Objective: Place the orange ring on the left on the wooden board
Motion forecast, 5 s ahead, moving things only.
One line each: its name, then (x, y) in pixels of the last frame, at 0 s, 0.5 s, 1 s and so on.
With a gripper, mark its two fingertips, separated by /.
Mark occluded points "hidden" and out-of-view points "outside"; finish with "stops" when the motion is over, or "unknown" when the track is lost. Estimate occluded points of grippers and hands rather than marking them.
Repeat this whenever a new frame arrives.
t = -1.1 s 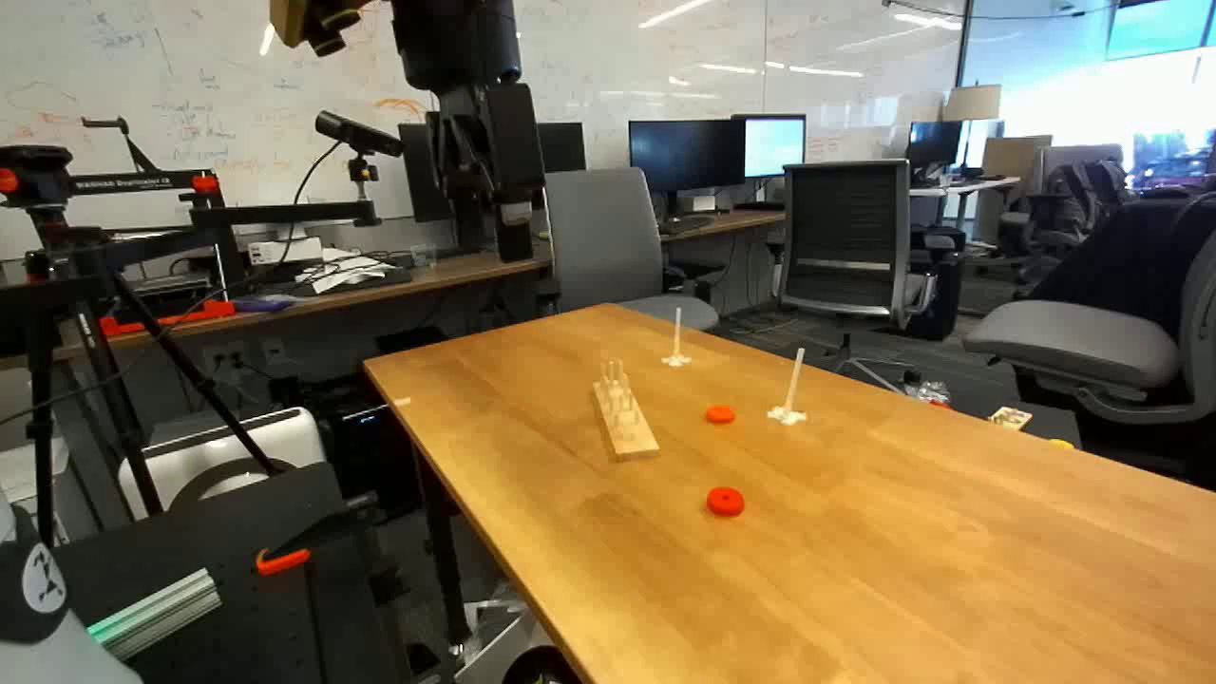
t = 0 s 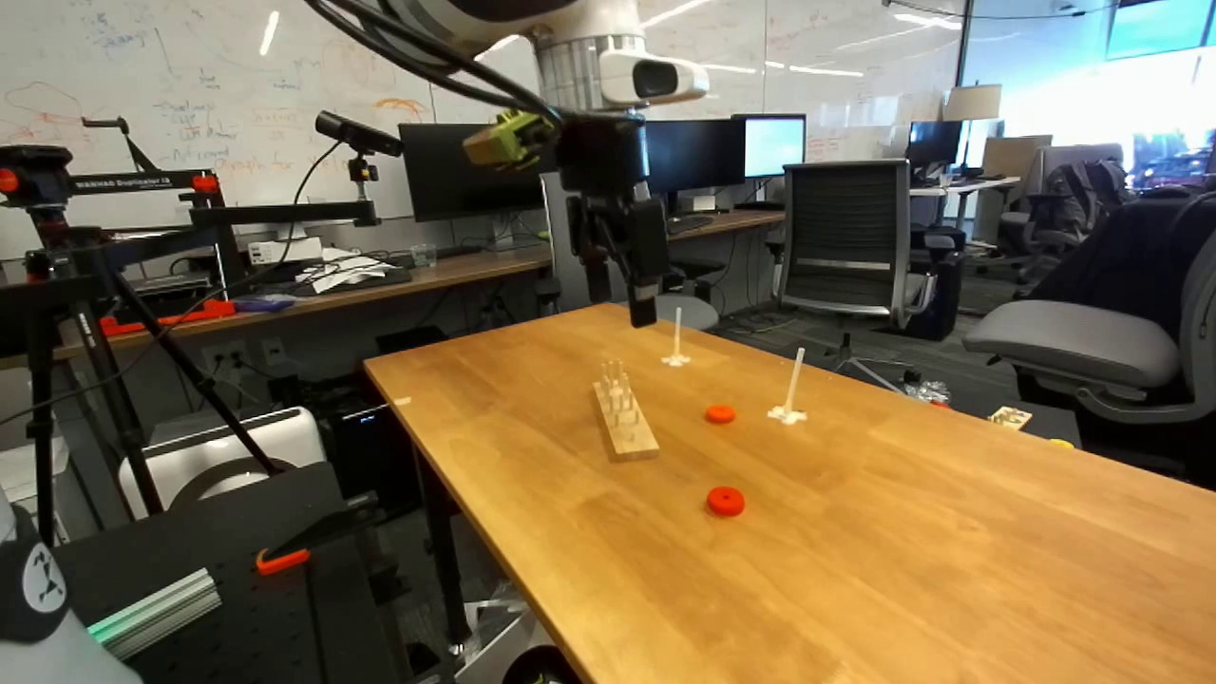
gripper: (644, 325)/(603, 304) (666, 367)/(628, 341) (710, 371)/(670, 348) (733, 377)/(698, 354) (734, 400)/(705, 376) (742, 399)/(714, 376) (737, 419)/(709, 395) (736, 422)/(708, 398) (732, 428)/(710, 409) (732, 424)/(719, 413) (708, 424)/(695, 414)

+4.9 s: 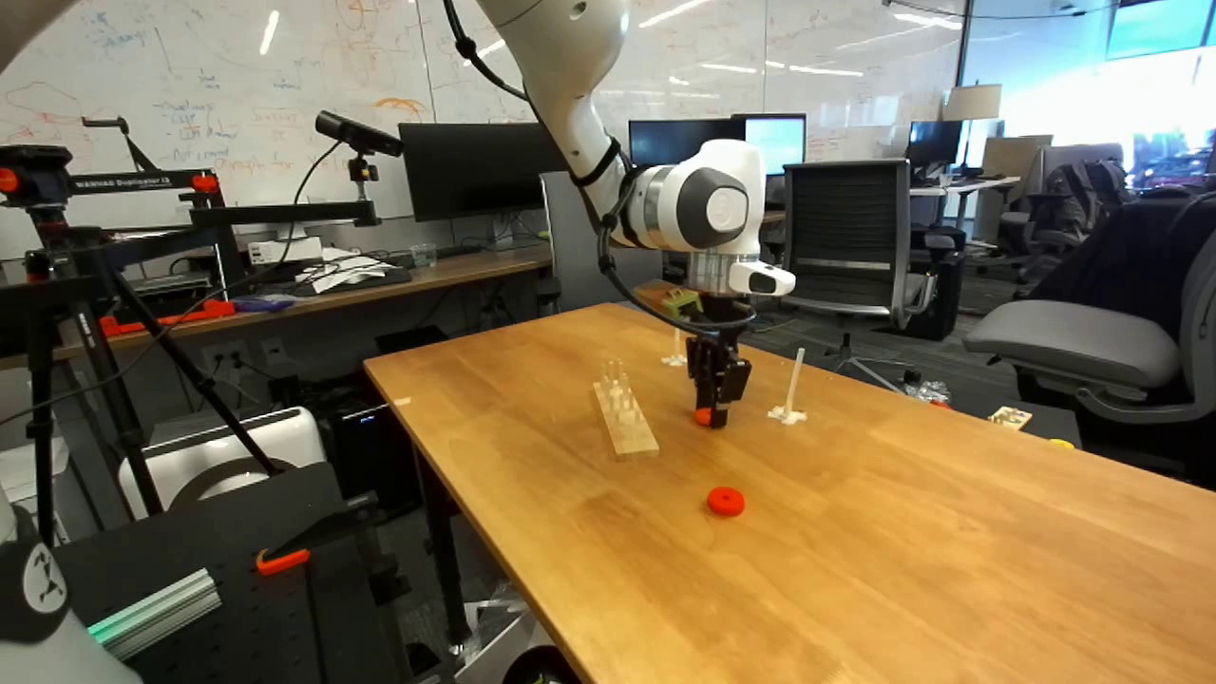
orange ring: (711, 416) (680, 389) (644, 382) (614, 401) (617, 405) (612, 407) (615, 408) (617, 410) (616, 419) stops
gripper: (718, 426)/(705, 415) (690, 395)/(676, 386) (653, 391)/(639, 382) (621, 411)/(608, 400) (625, 414)/(611, 403) (619, 415)/(605, 404) (624, 415)/(609, 403) (626, 418)/(610, 407) (624, 426)/(609, 414) (629, 429)/(605, 411) (656, 384)/(619, 362)

